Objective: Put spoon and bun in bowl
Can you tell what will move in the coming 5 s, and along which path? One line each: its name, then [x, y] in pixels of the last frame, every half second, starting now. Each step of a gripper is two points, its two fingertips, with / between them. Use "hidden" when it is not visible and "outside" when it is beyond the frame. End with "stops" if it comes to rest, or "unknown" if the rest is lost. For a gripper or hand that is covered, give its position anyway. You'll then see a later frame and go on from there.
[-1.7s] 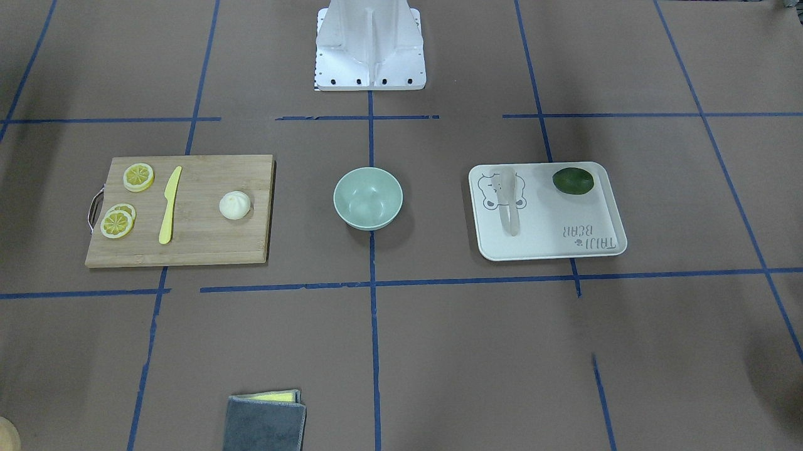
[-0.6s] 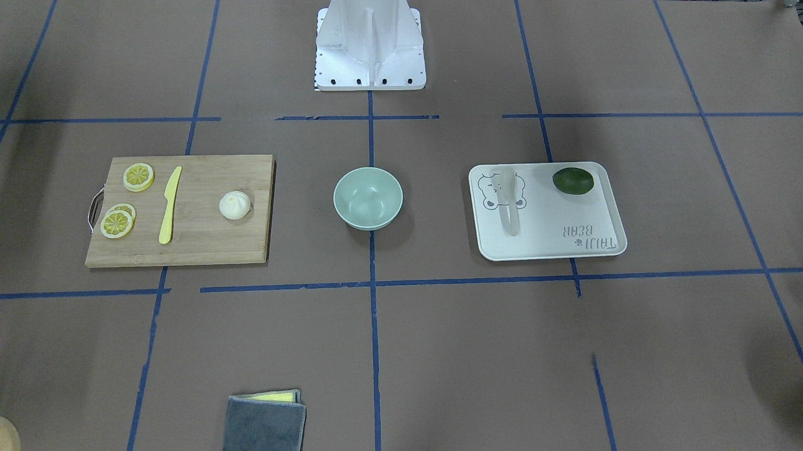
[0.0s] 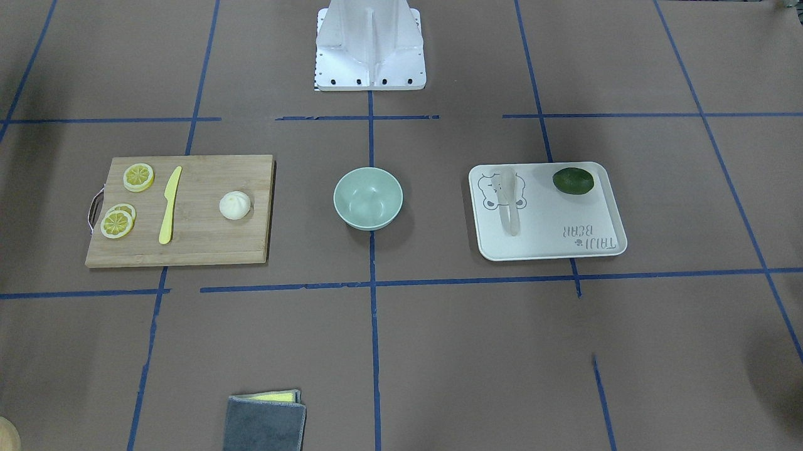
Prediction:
white spoon: [509, 199] [509, 199] [509, 199] [509, 199] [509, 199] [509, 199] [509, 199] [508, 198] [501, 195] [494, 192] [463, 190]
right gripper: outside outside outside [543, 214]/[585, 220] [521, 218]/[557, 220] [498, 222]/[529, 220] [499, 222]/[526, 221] [500, 222]/[523, 221] [496, 218]/[515, 218] [493, 214]/[506, 214] [466, 215]/[478, 212]

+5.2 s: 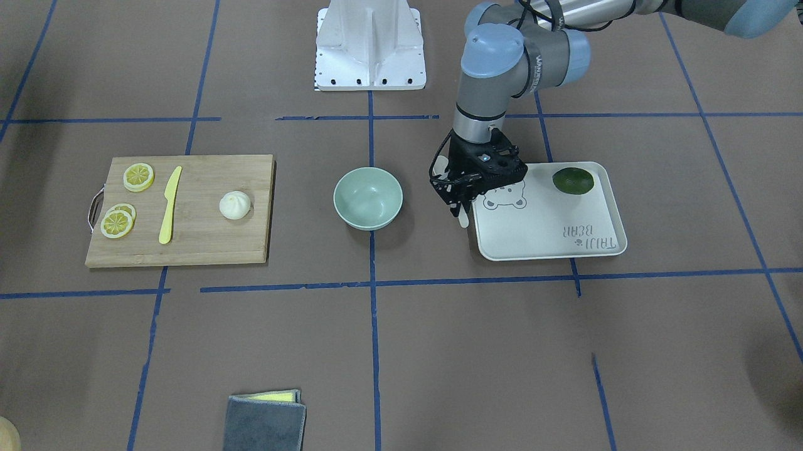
white spoon: [450, 189] [425, 197] [400, 205] [380, 212] stops
left gripper: outside outside outside outside outside outside outside [171, 178]/[222, 168] [186, 187]/[229, 178] [201, 195]/[237, 189] [214, 200]/[241, 196]
right gripper: [455, 215]/[467, 210] [430, 209]/[453, 203] [405, 202]/[439, 195] [414, 197]/[459, 191] [568, 197]/[623, 200] [722, 197]/[788, 210] outside outside outside outside outside

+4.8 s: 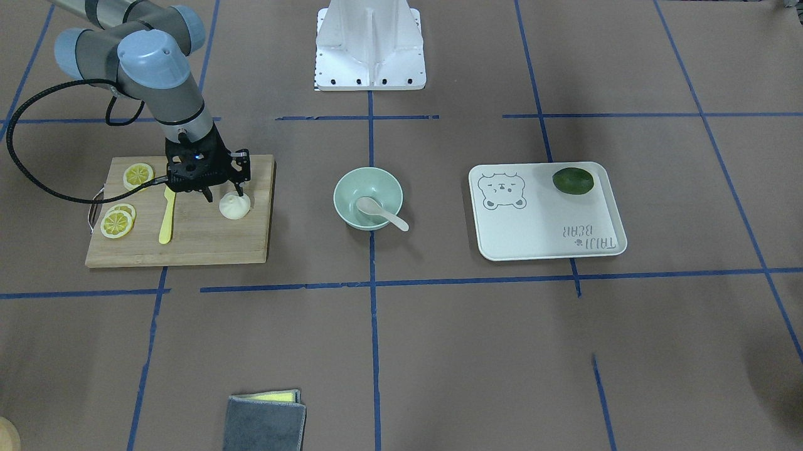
white round bun: [235, 205] [237, 205] [239, 205] [264, 204] [316, 200] [357, 198] [359, 204] [361, 210] stops
left gripper: [210, 200]/[241, 195] [219, 200]/[242, 197] [229, 200]/[243, 198] [259, 198]/[268, 197] [312, 193]/[320, 193] [349, 191]/[360, 191] [330, 201]/[359, 198] [312, 211]/[359, 205] [166, 251]/[229, 235] outside outside

